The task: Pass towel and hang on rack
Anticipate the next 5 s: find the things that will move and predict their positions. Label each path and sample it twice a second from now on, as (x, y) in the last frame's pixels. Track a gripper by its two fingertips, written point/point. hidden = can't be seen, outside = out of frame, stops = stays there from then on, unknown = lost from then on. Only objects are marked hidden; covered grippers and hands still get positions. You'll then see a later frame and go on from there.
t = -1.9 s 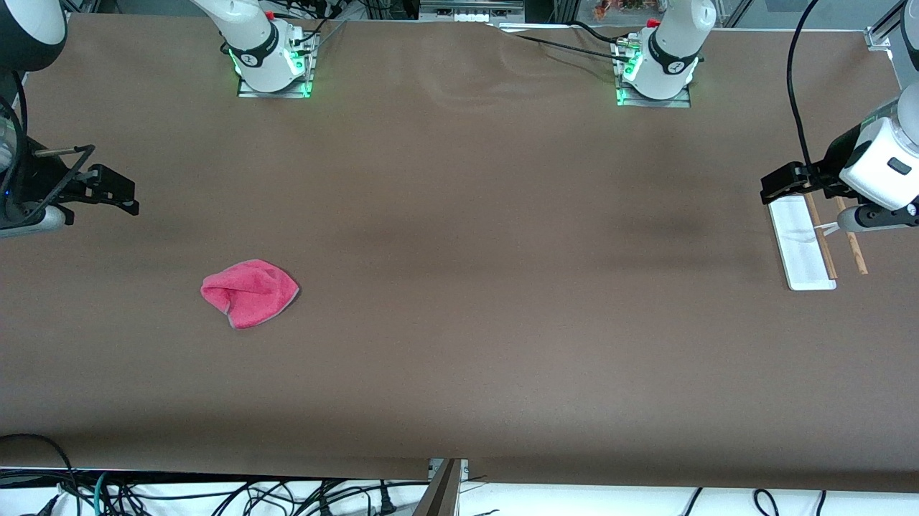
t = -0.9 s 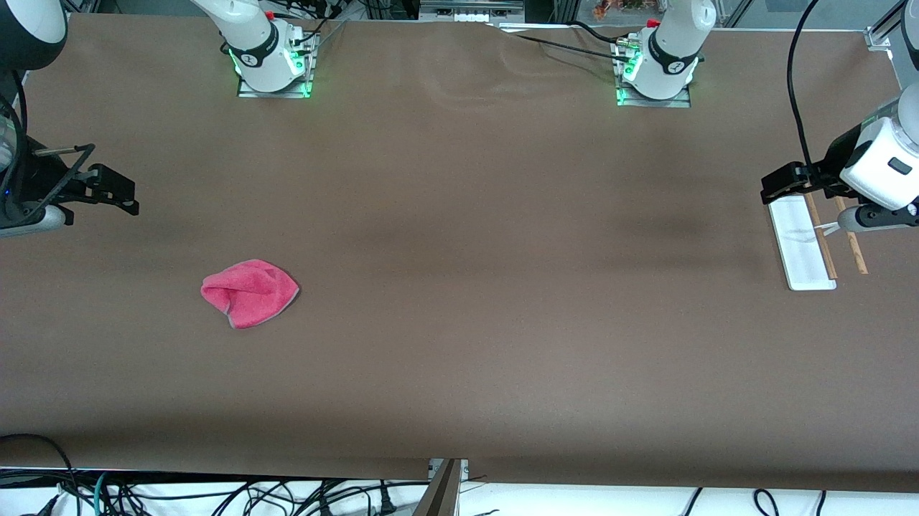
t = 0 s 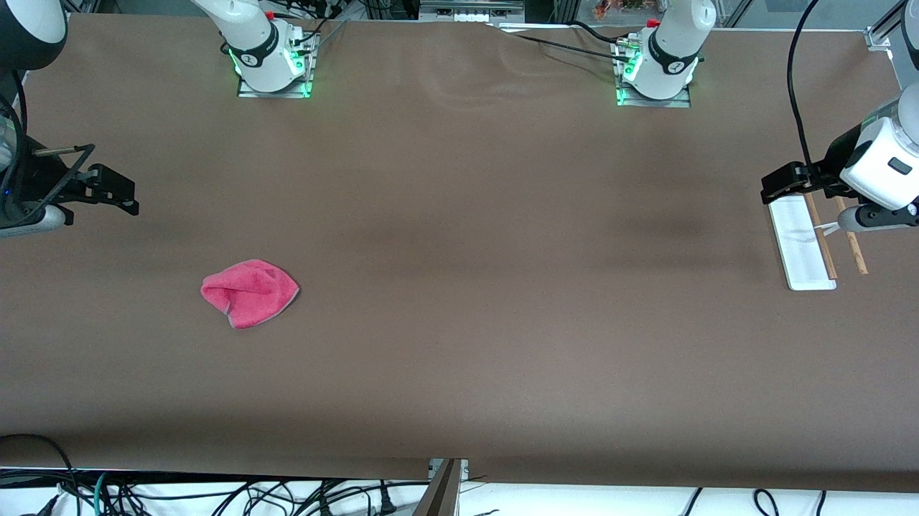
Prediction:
pink towel: (250, 292) (250, 292) (250, 292) (250, 292) (250, 292) (250, 292) (250, 292) (250, 292) (250, 295) (250, 310) (280, 322)
robot's right gripper: (74, 219)/(134, 210) (74, 219)/(134, 210) (73, 219)/(133, 211) (79, 231)/(138, 223) (121, 290)/(172, 282) (181, 329)/(225, 321) (212, 330)/(252, 322) (226, 322)/(258, 315) (244, 319)/(246, 318) (231, 338)/(232, 338) (261, 321)/(262, 321)

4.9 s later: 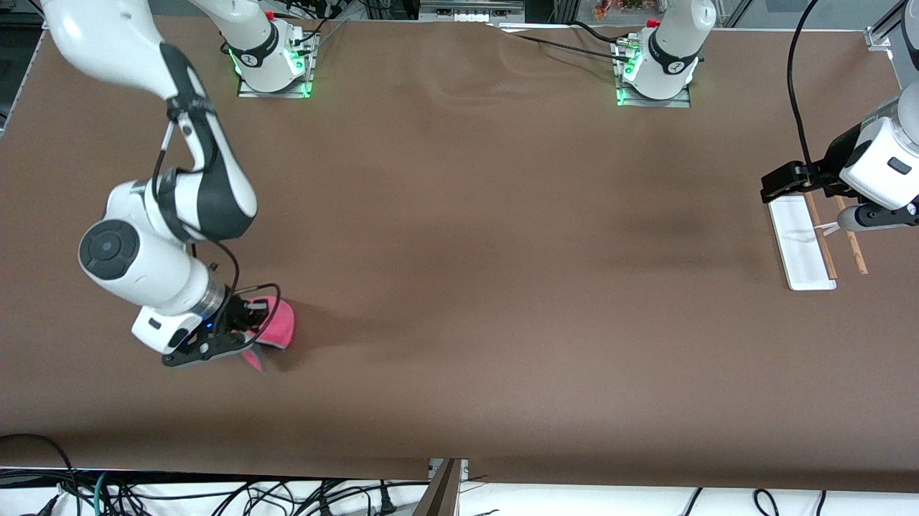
pink towel: (266, 328) (346, 294) (405, 266) (426, 255) (437, 253) (446, 249) (457, 241) (477, 225) (488, 219) stops
robot's left gripper: (765, 196)/(822, 190) (761, 195)/(818, 190) (760, 194)/(817, 190) (752, 197)/(808, 192) (713, 223)/(753, 229) (627, 238)/(659, 256) (534, 233)/(564, 257) (495, 215)/(521, 242) (530, 223)/(552, 254) (524, 190)/(542, 224) (515, 180)/(533, 215)
robot's right gripper: (252, 330)/(253, 329) (325, 283)/(326, 283) (393, 247)/(394, 247) (407, 241)/(408, 241) (428, 238)/(429, 238) (430, 238)/(431, 238) (454, 218)/(455, 218) (485, 192)/(485, 192) stops

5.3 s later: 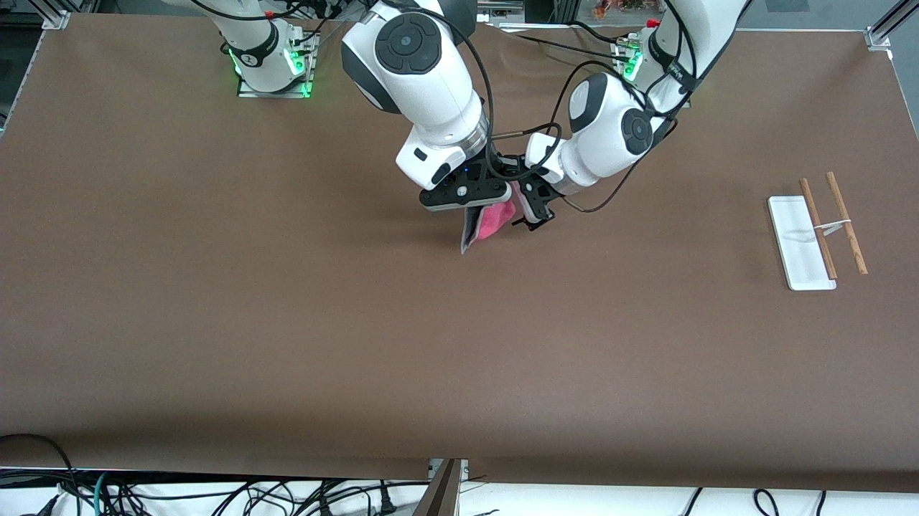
pink towel: (488, 221) (487, 222) (489, 224) (531, 235) (632, 258) (723, 255) (771, 250) (808, 244) (828, 234) (836, 231) (839, 230)
robot's left gripper: (497, 186)/(514, 221) (494, 206)/(505, 227) (508, 225)/(508, 226) (550, 239)/(550, 240) (623, 245)/(623, 246) (729, 240)/(730, 240) (801, 239)/(802, 240) (829, 224)/(829, 225) (858, 211)/(858, 212) (868, 211)/(868, 212) (878, 212)/(878, 213)
robot's right gripper: (490, 195)/(491, 195) (490, 196)/(491, 195) (488, 197)/(489, 197) (475, 204)/(488, 203) (335, 253)/(383, 248) (179, 273)/(235, 270) (101, 245)/(157, 244) (72, 203)/(130, 204) (67, 193)/(126, 195) stops

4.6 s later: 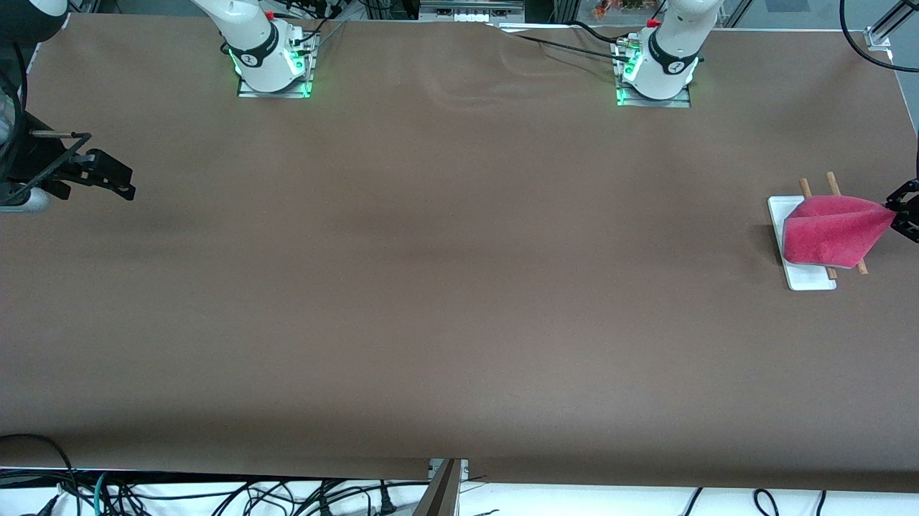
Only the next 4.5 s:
robot's left gripper: (869, 212)/(869, 213) (877, 212)/(877, 213) (870, 214)/(873, 228) (891, 206)/(899, 245) (914, 220)/outside (910, 242)/outside (843, 254)/(872, 296) (797, 212)/(843, 242) (767, 208)/(817, 219) (751, 231)/(802, 231)

